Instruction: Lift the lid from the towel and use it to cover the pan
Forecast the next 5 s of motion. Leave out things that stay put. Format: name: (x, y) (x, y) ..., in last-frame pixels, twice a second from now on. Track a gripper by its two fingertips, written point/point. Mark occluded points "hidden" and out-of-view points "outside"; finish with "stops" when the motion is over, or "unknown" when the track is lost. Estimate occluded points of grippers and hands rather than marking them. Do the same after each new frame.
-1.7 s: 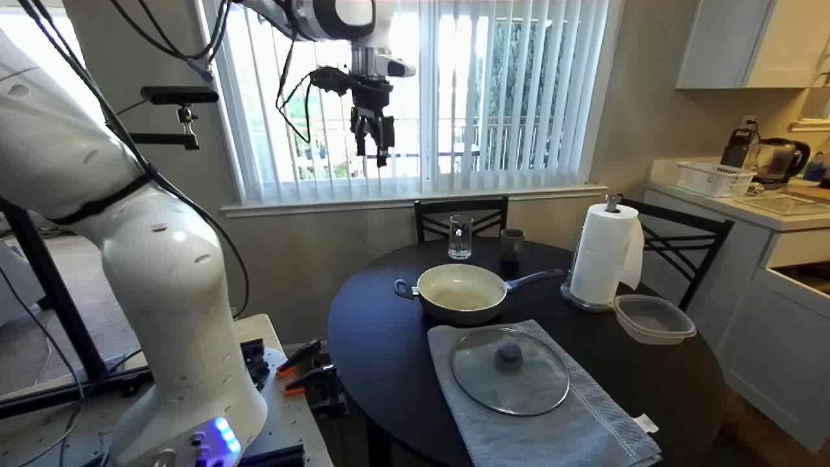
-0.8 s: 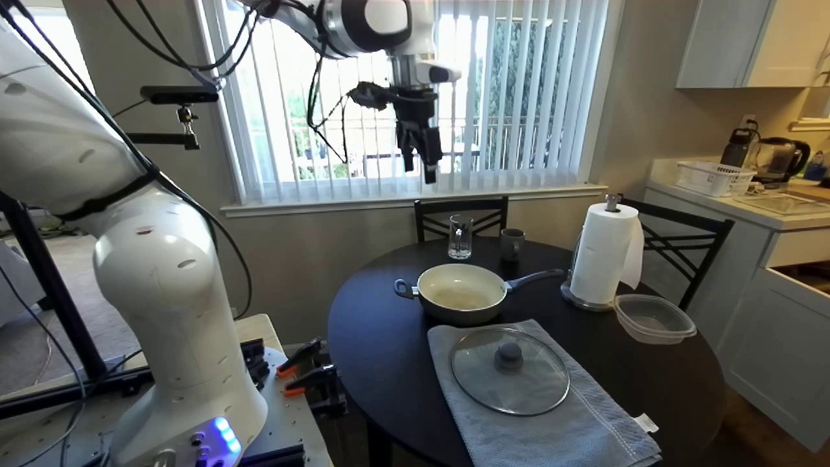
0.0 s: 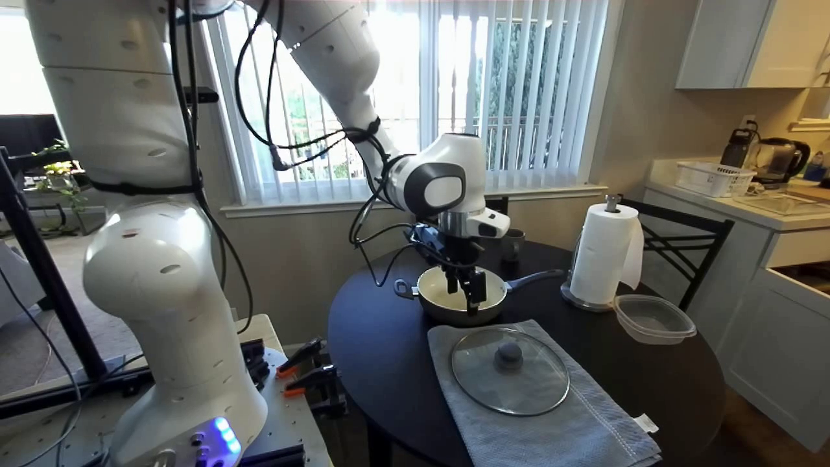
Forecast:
gripper: (472, 314)/(454, 294) (494, 340)/(476, 317) (496, 344)/(482, 320) (517, 353)/(503, 328) (523, 365)/(511, 338) (518, 369)/(506, 343) (515, 369)/(503, 343) stops

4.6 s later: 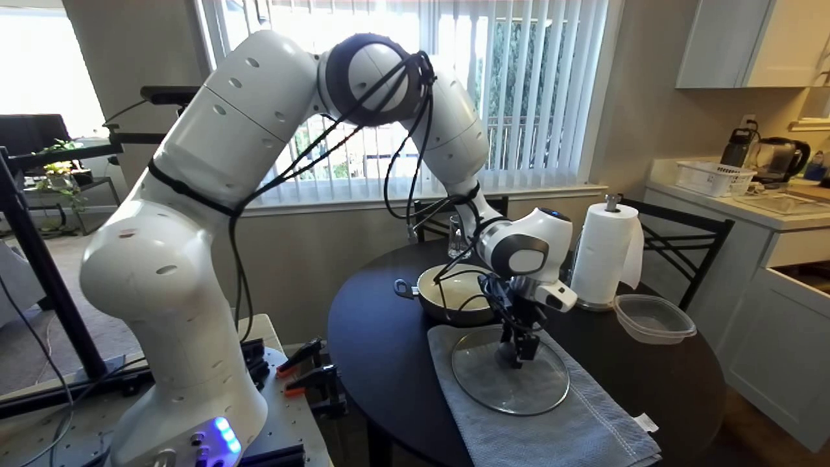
glass lid with gray knob: (510, 370) (508, 359) (507, 348) (506, 339) (486, 319) (463, 293) (457, 285) (458, 281) (456, 273) (460, 279) (464, 285)
gripper: (516, 367)/(505, 345) (513, 363)/(505, 348) (507, 350)/(500, 336) (508, 329)/(503, 316) (493, 316)/(487, 304) (462, 280)/(454, 272) (463, 274)/(454, 267) (464, 274)/(454, 267) (460, 263)/(450, 257) (469, 272)/(459, 265) (472, 278)/(463, 271)

